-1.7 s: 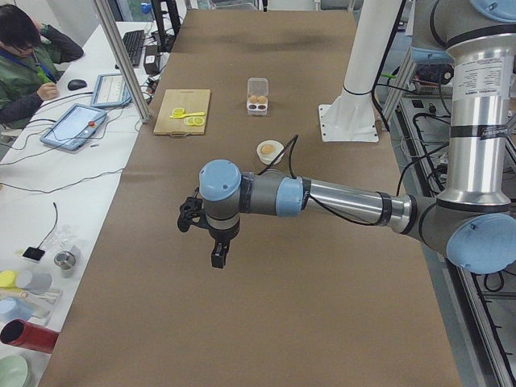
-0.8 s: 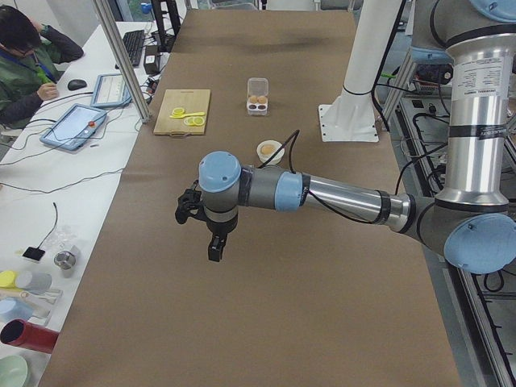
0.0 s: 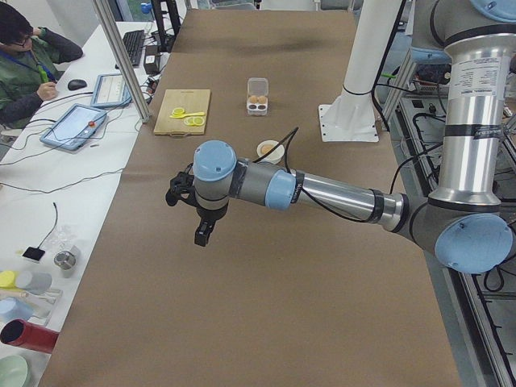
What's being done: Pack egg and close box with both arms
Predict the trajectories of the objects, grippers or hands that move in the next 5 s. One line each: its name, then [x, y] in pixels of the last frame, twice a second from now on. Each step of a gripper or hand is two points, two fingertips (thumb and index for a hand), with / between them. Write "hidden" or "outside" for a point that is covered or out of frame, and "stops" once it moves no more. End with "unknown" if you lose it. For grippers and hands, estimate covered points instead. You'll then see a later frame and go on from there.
robot's left gripper: [204, 241]/[217, 215] [206, 233]/[217, 206] [217, 207]/[219, 182] [239, 173]/[234, 151] [257, 153]/[248, 137] [272, 149]/[263, 135] [275, 146]/[267, 136] [274, 149]/[268, 142] [273, 152]/[268, 145] [272, 155]/[267, 148] [270, 157]/[266, 150]
robot's right gripper: [258, 10]/[256, 3] [255, 14]/[253, 7] [249, 22]/[248, 16] [245, 32]/[245, 25] [245, 40]/[246, 35] [249, 50]/[250, 46] [252, 57]/[253, 54] stops

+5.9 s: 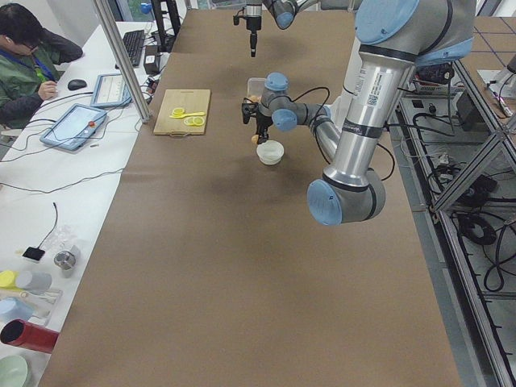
brown egg: [256, 139] [252, 118] [251, 108] [252, 105] [254, 102] [255, 101] [254, 103] stops
green handheld controller: [41, 77] [42, 77] [42, 78] [42, 78] [42, 78] [42, 79] [42, 81] [43, 82] [41, 82] [35, 80] [30, 77]
human hand on the left: [48, 81]/[55, 83] [48, 83]/[55, 85] [48, 85]/[54, 86] [47, 86]/[54, 87] [46, 87]/[53, 87] [45, 89]/[52, 89] [44, 90]/[51, 91] [43, 91]/[49, 93] [39, 90]/[46, 93] [32, 86]/[40, 88] [27, 82]/[36, 85]
robot's left gripper: [259, 144]/[258, 136] [252, 125]/[255, 117] [247, 105]/[252, 97] [251, 103]/[258, 98] [256, 99]/[264, 94] [256, 101]/[264, 97] [259, 103]/[266, 98] [258, 102]/[265, 98] [258, 101]/[265, 97] [257, 101]/[267, 96] [257, 95]/[267, 89]

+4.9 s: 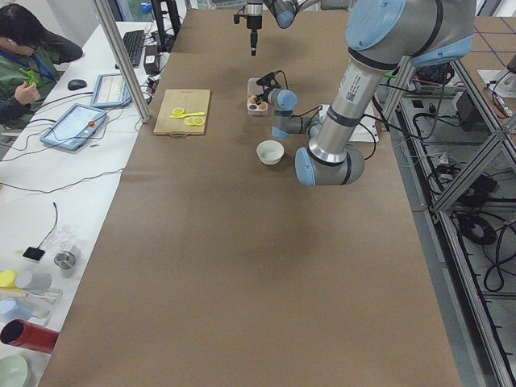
human hand on the left: [26, 82]/[35, 85] [33, 83]/[42, 85] [39, 83]/[48, 85] [41, 82]/[50, 84] stops
robot's left gripper: [257, 96]/[267, 91] [251, 86]/[260, 79] [240, 84]/[249, 75] [227, 98]/[236, 87] [222, 116]/[230, 103] [221, 120]/[229, 107] [217, 121]/[225, 108] [196, 134]/[202, 120] [177, 163]/[186, 149] [184, 217]/[196, 200] [217, 265]/[229, 240]
robot's right gripper: [253, 57]/[254, 54] [254, 57]/[254, 54] [254, 59]/[255, 56] [259, 66]/[259, 65] [255, 77]/[255, 77] [253, 85]/[253, 85] [250, 84]/[250, 84] [238, 70]/[239, 69] [229, 58]/[233, 53] [225, 45]/[228, 38] [224, 34]/[226, 26]

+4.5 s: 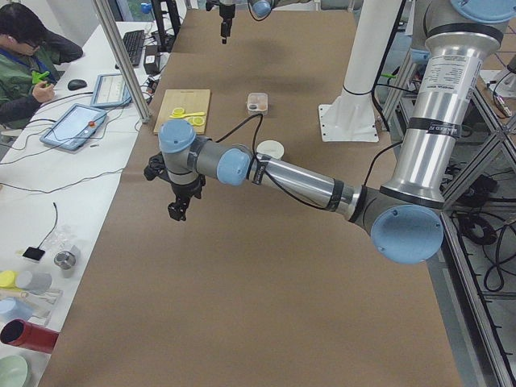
robot's left gripper: [185, 219]/[197, 202] [218, 266]/[230, 241] [241, 284]/[250, 256] [242, 285]/[249, 256] [244, 282]/[250, 253] [243, 278]/[249, 249] [238, 276]/[246, 248] stops
robot's right gripper: [225, 45]/[228, 38] [224, 33]/[226, 25] [226, 25]/[227, 17] [242, 15]/[242, 7] [261, 11]/[261, 4] stops

